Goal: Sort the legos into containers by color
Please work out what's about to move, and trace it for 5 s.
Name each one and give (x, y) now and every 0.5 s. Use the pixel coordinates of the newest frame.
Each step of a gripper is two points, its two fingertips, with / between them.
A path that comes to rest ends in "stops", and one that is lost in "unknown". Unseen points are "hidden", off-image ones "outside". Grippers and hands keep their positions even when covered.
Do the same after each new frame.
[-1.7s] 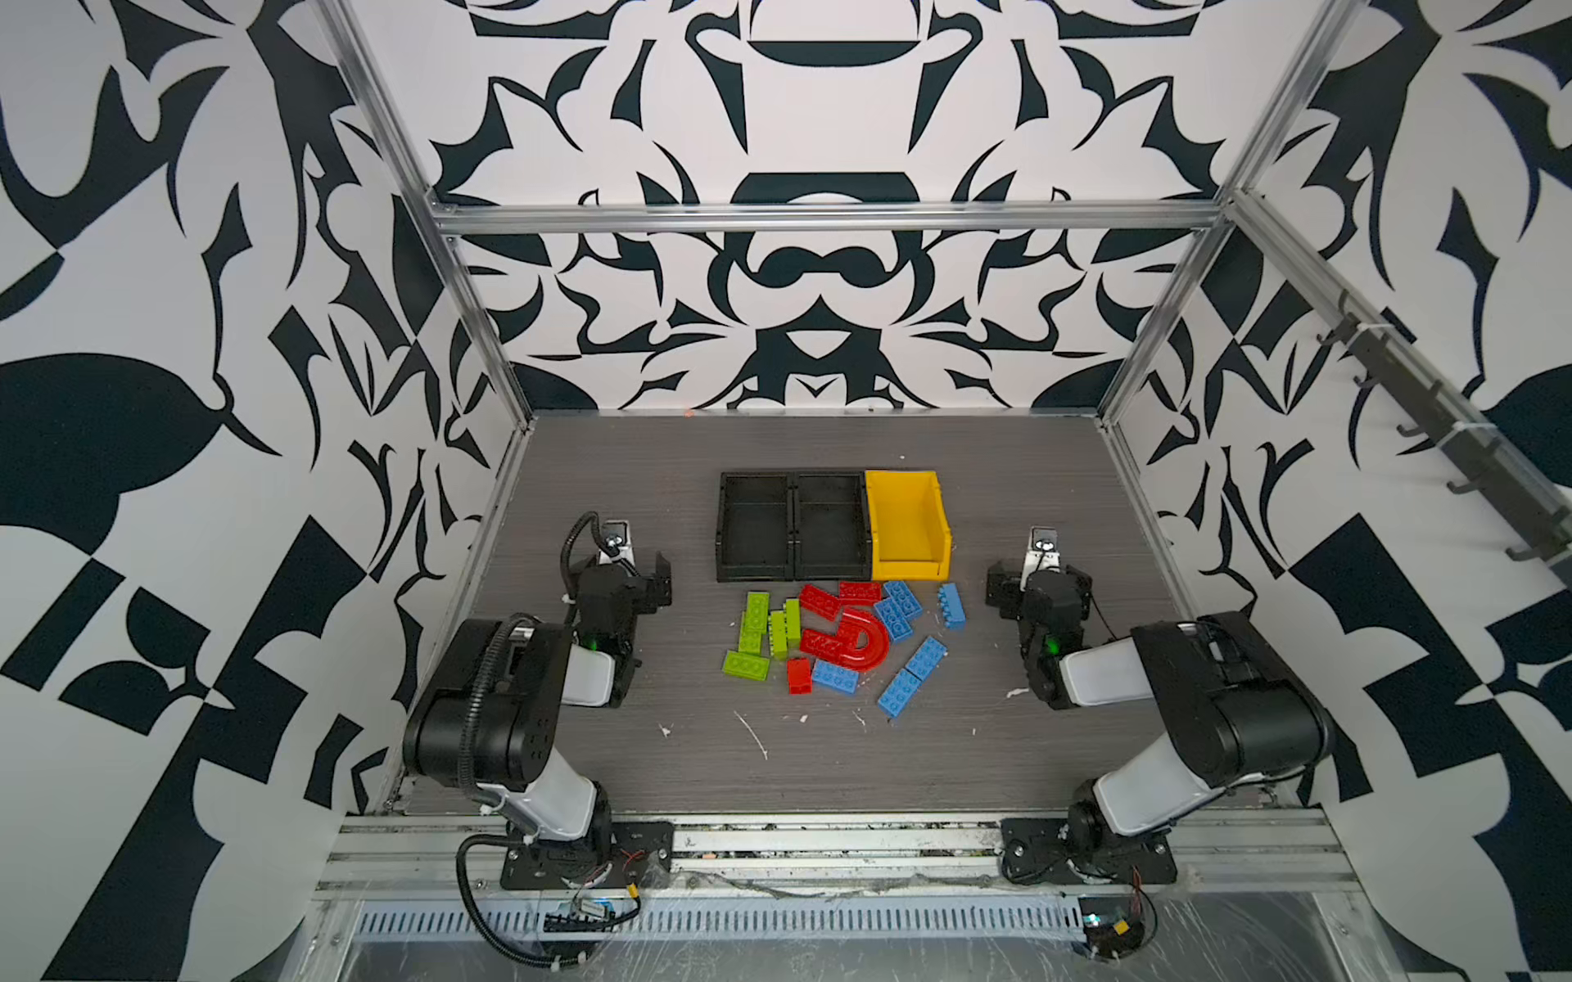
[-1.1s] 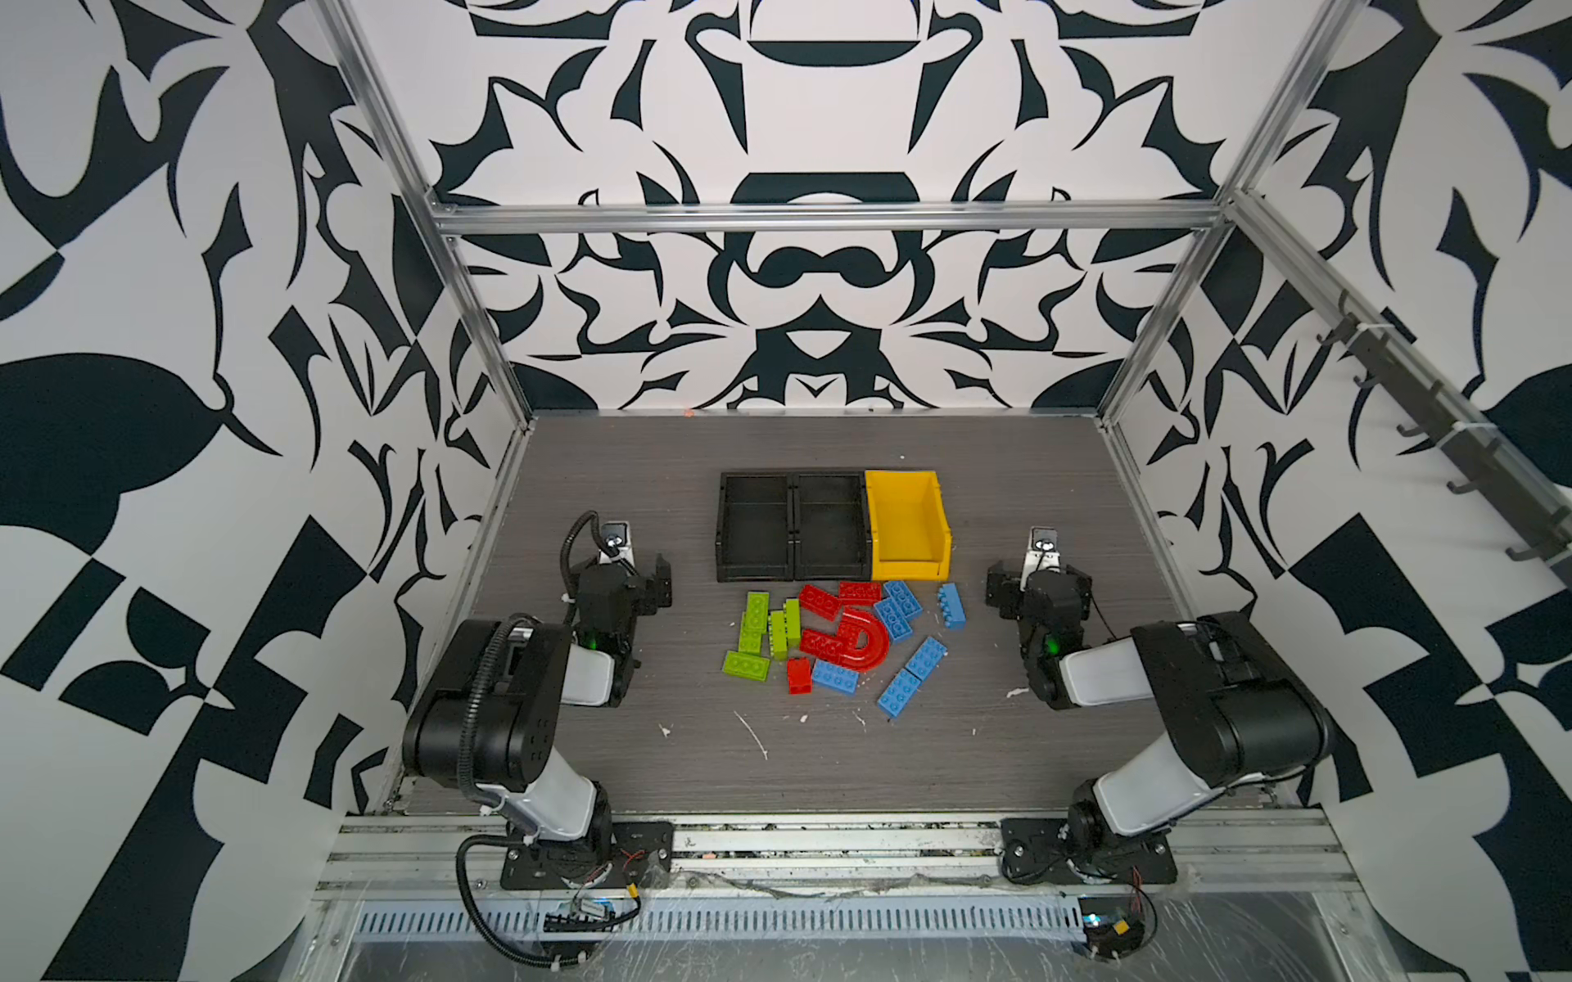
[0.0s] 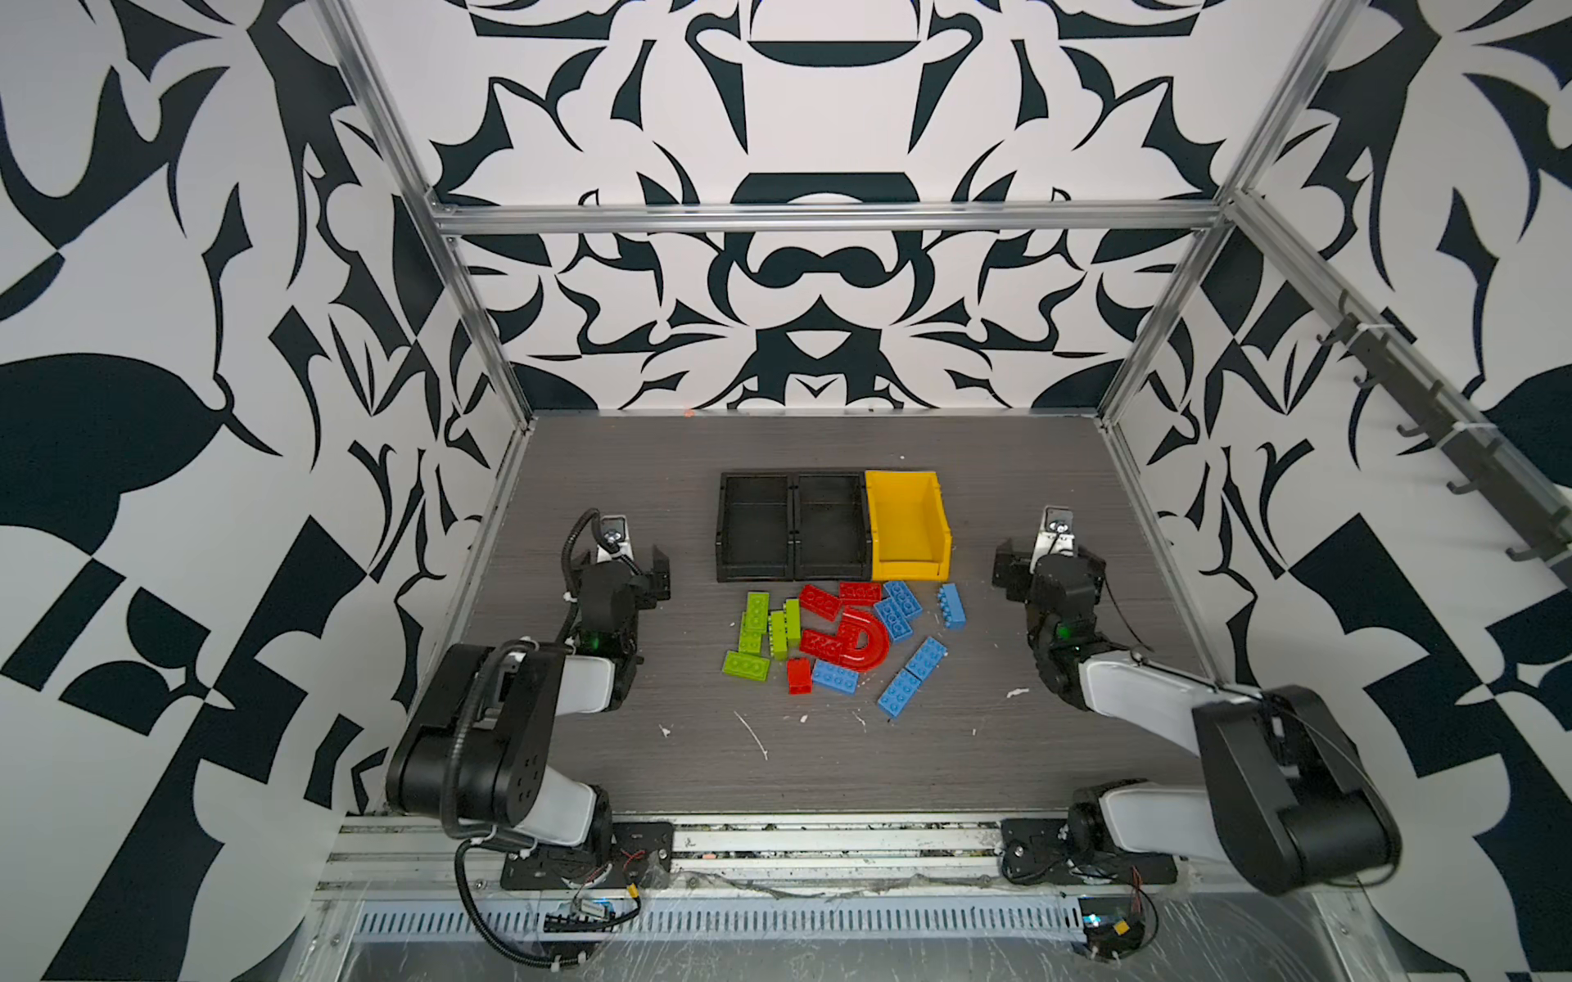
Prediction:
blue lego brick: (951, 604) (951, 604) (951, 604) (951, 604) (951, 605) (943, 588) (918, 559) (895, 545) stops
left gripper: (580, 552)/(658, 547) (652, 577)/(715, 575) (723, 601)/(772, 602) (766, 616)/(806, 619) stops
right gripper: (1005, 543)/(1096, 552) (977, 566)/(1045, 573) (950, 590)/(995, 594) (933, 604)/(966, 606) (936, 604)/(968, 606) (931, 585)/(957, 585) (908, 555)/(933, 555) (886, 536)/(912, 536) (887, 528)/(916, 528) (894, 568)/(926, 568) (900, 638)/(932, 640)

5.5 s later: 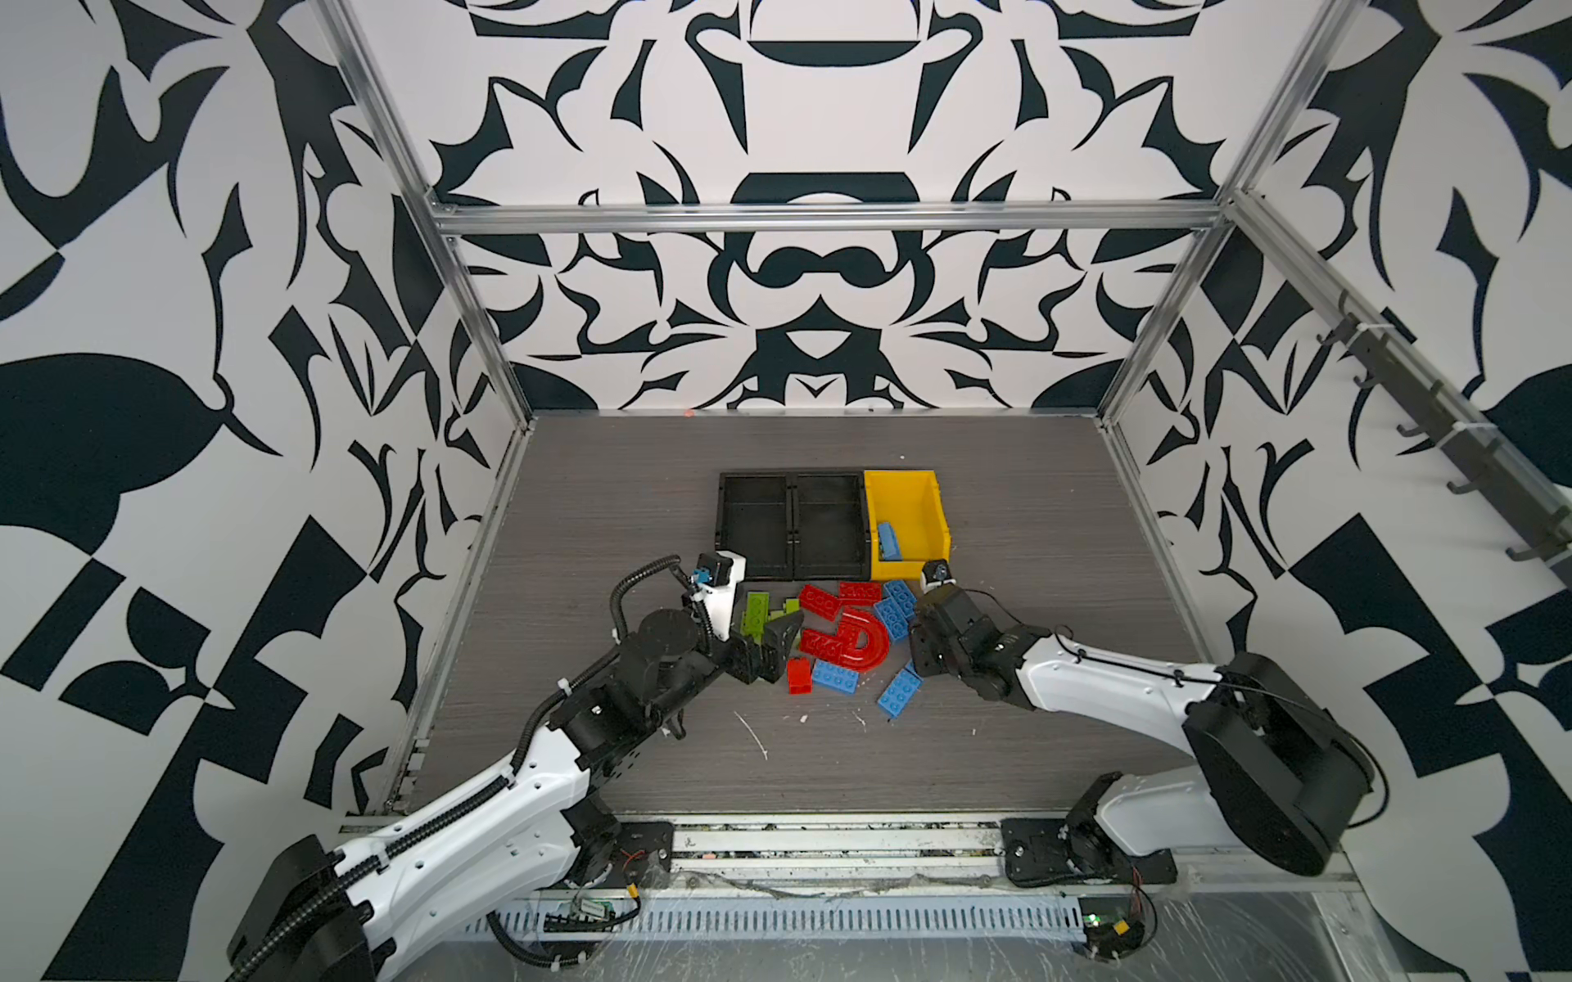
blue lego brick: (926, 658) (926, 658) (926, 658) hidden hidden hidden hidden hidden (926, 557) (906, 528) hidden
right gripper: (914, 655)/(946, 663) (926, 655)/(953, 668) (916, 662)/(944, 674) (912, 668)/(939, 680) (914, 668)/(939, 679) (909, 668)/(933, 678) (908, 659)/(933, 669) (908, 612)/(933, 619) (910, 546)/(935, 551) (886, 522)/(915, 525) (881, 545)/(912, 550)

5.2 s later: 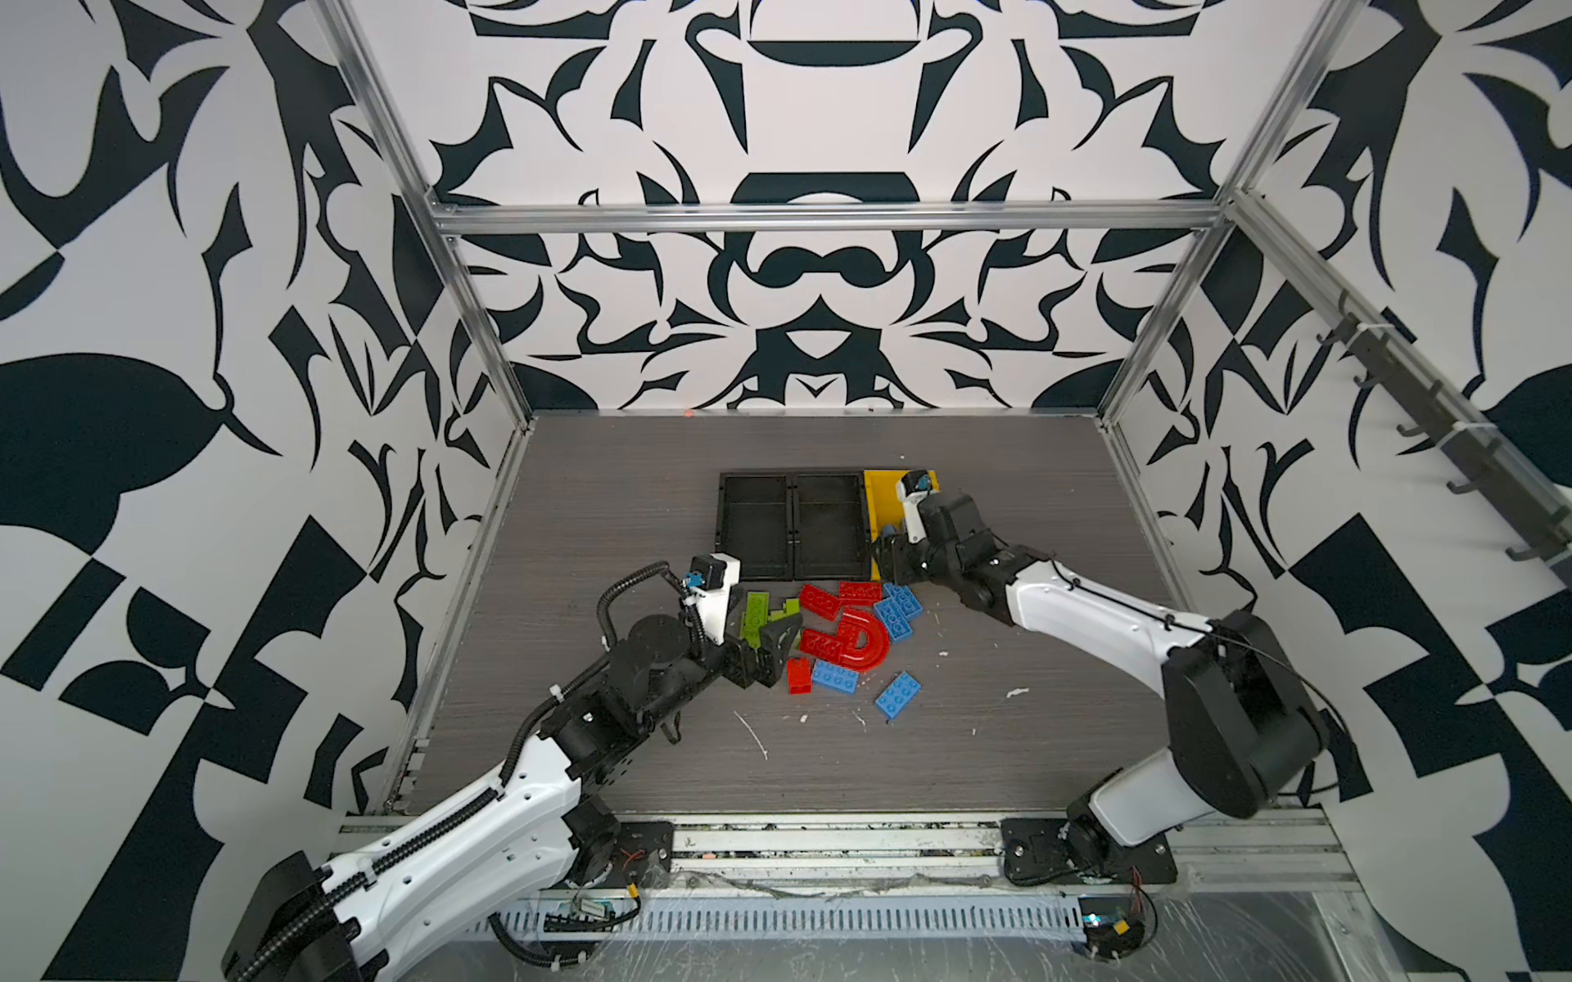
blue lego brick: (897, 695) hidden hidden hidden hidden hidden hidden hidden (894, 523) stops
right gripper: (879, 555)/(911, 560) (877, 627)/(906, 642) (874, 686)/(901, 709) (870, 693)/(899, 718) (888, 703)/(914, 726) (889, 702)/(912, 718) (886, 688)/(908, 701) (896, 620)/(919, 629) (882, 513)/(906, 516) stops

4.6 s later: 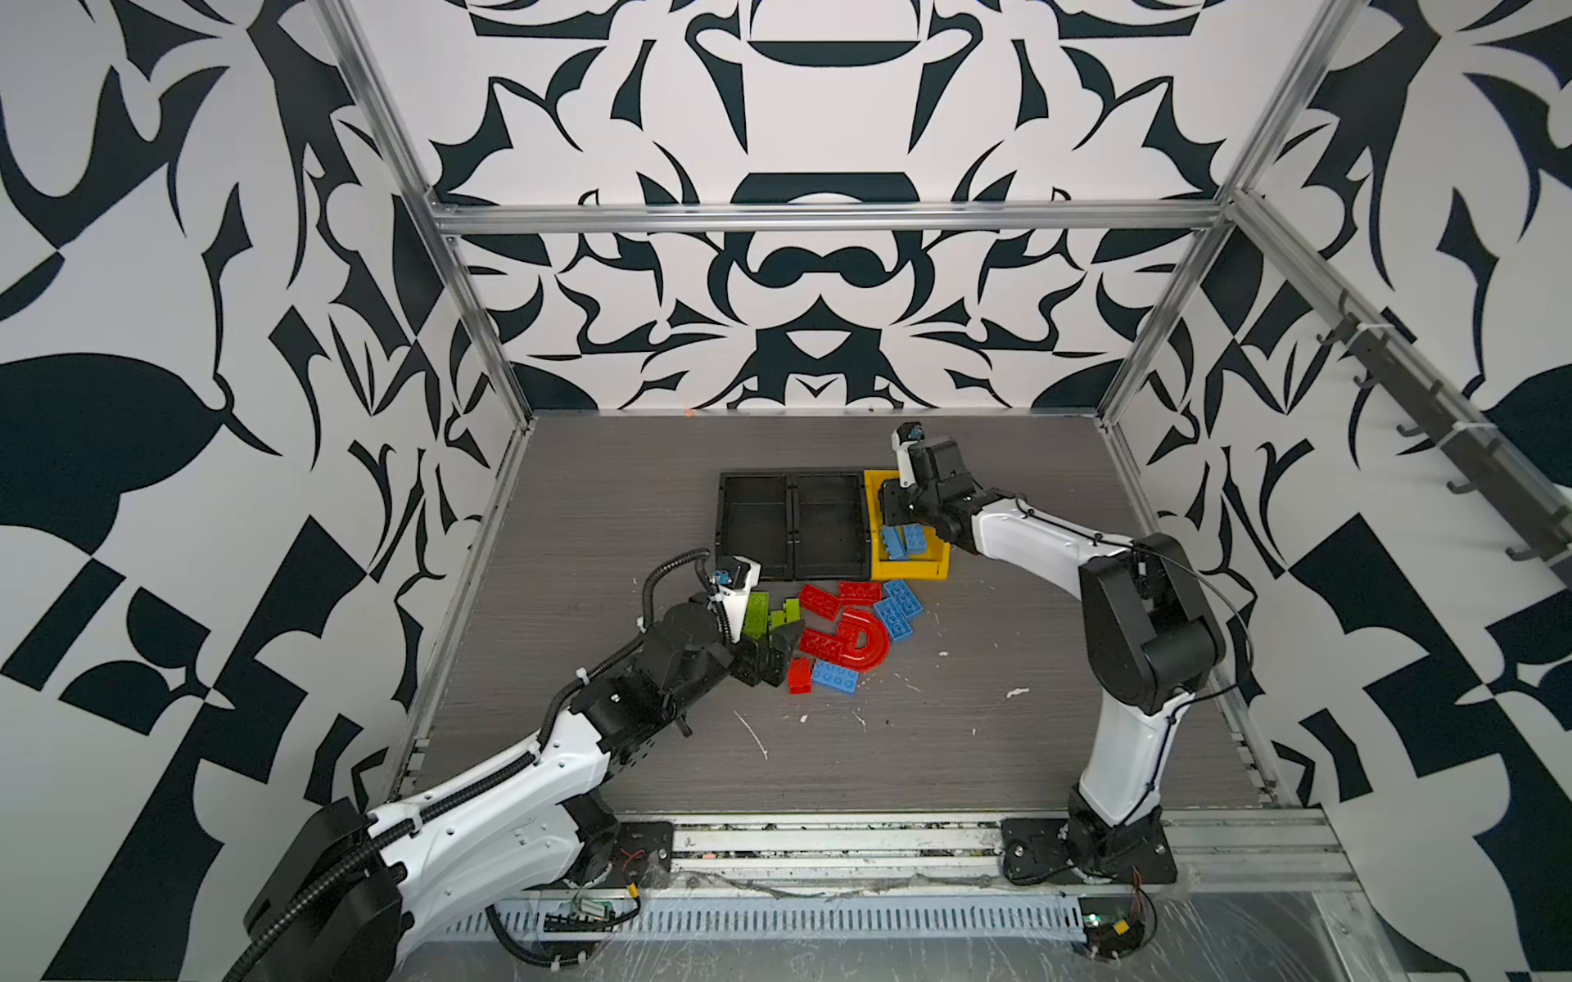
right gripper: (882, 508)/(906, 511) (879, 516)/(911, 518) (895, 556)/(927, 556) (887, 619)/(916, 624) (882, 617)/(912, 622) (888, 622)/(917, 627) (889, 625)/(918, 630) (889, 628)/(917, 633) (889, 631)/(916, 636) (885, 621)/(912, 626) (913, 626)/(940, 629)

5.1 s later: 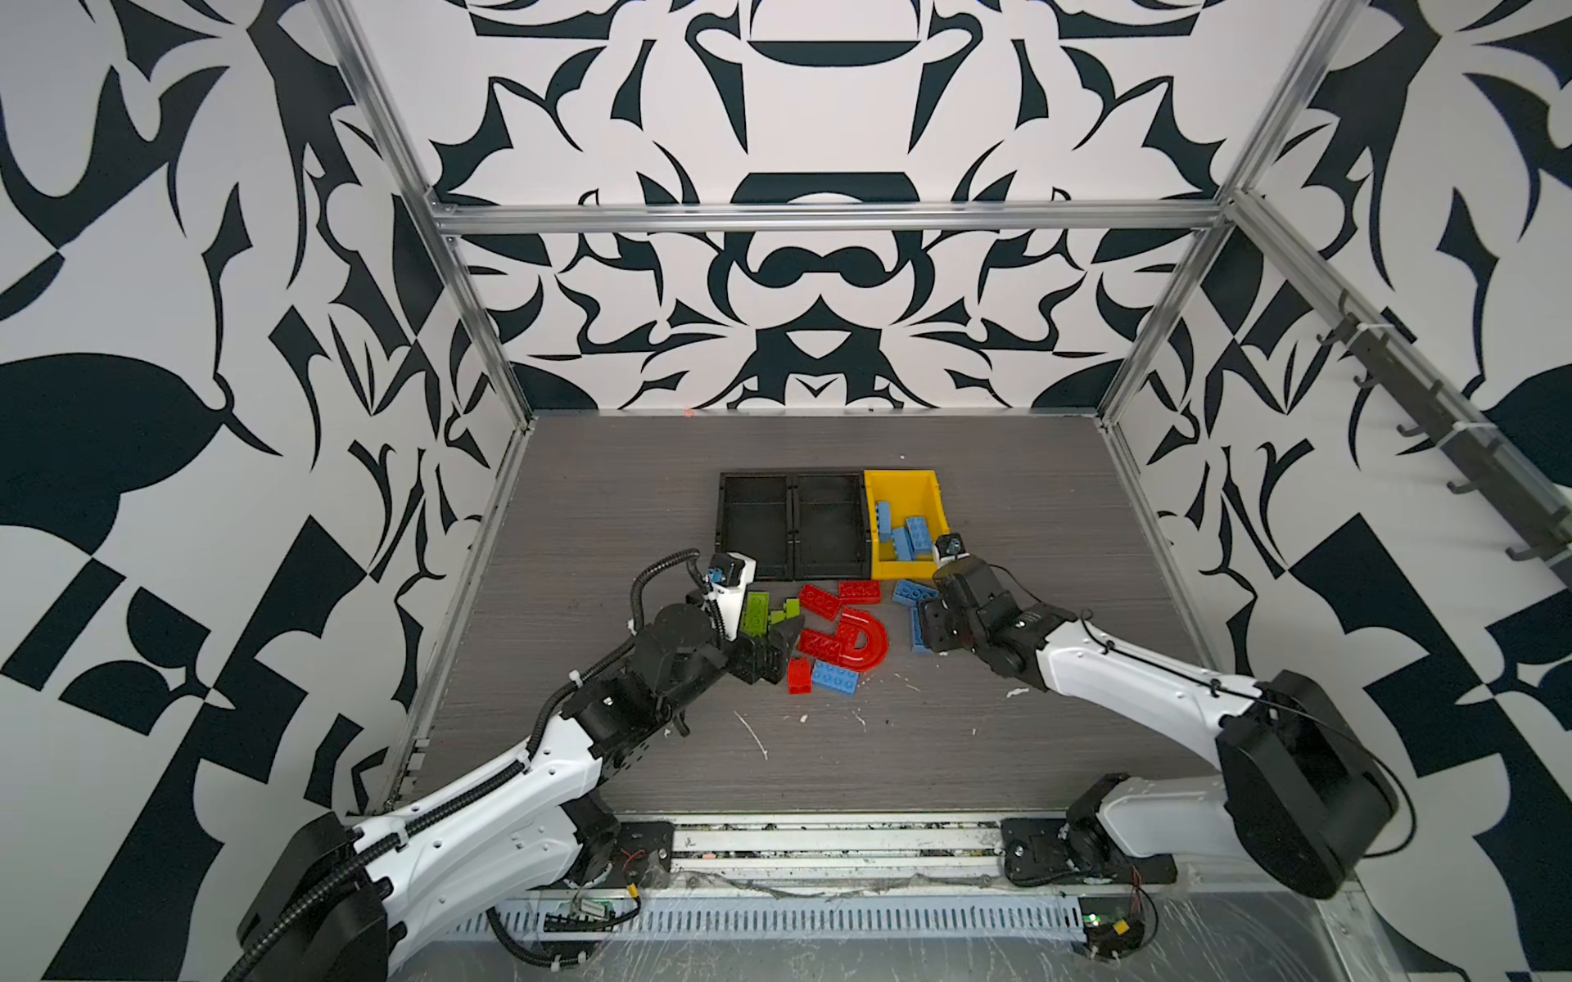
blue lego brick: (921, 626) hidden hidden hidden hidden hidden (899, 520) stops
right gripper: (924, 628)/(951, 631) (907, 636)/(936, 640) (903, 638)/(930, 641) (906, 637)/(930, 639) (904, 638)/(928, 641) (902, 599)/(926, 602) (887, 540)/(914, 543) (889, 534)/(920, 537) (899, 565)/(931, 567) (898, 613)/(930, 616) (886, 610)/(918, 615)

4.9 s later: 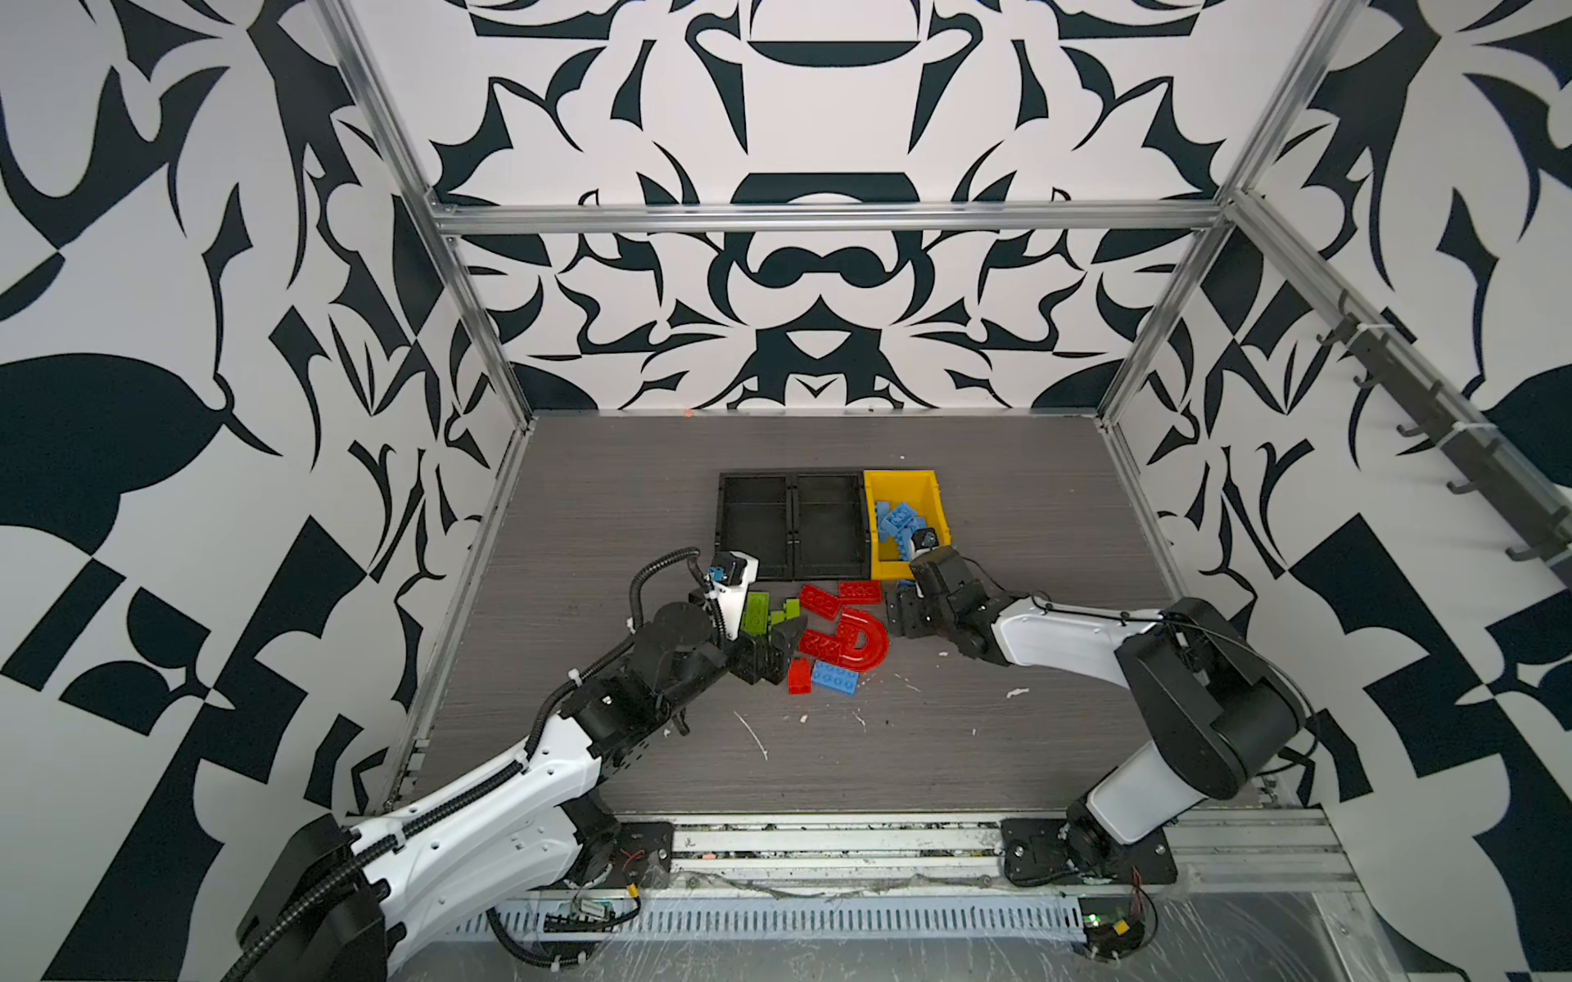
left gripper: (769, 614)/(806, 616) (769, 614)/(806, 616) (769, 614)/(806, 616) (769, 614)/(806, 616) (769, 614)/(806, 616) (769, 614)/(806, 616) (769, 614)/(806, 616) (769, 614)/(806, 616) (754, 606)/(793, 609) (722, 594)/(754, 594) (725, 594)/(759, 594)
right gripper: (887, 611)/(919, 616) (884, 606)/(914, 609) (889, 606)/(914, 609) (893, 592)/(918, 595) (886, 551)/(911, 554) (879, 511)/(904, 513) (879, 508)/(907, 510) (879, 503)/(911, 506) (845, 624)/(869, 641) (828, 692)/(857, 722) (823, 695)/(850, 724)

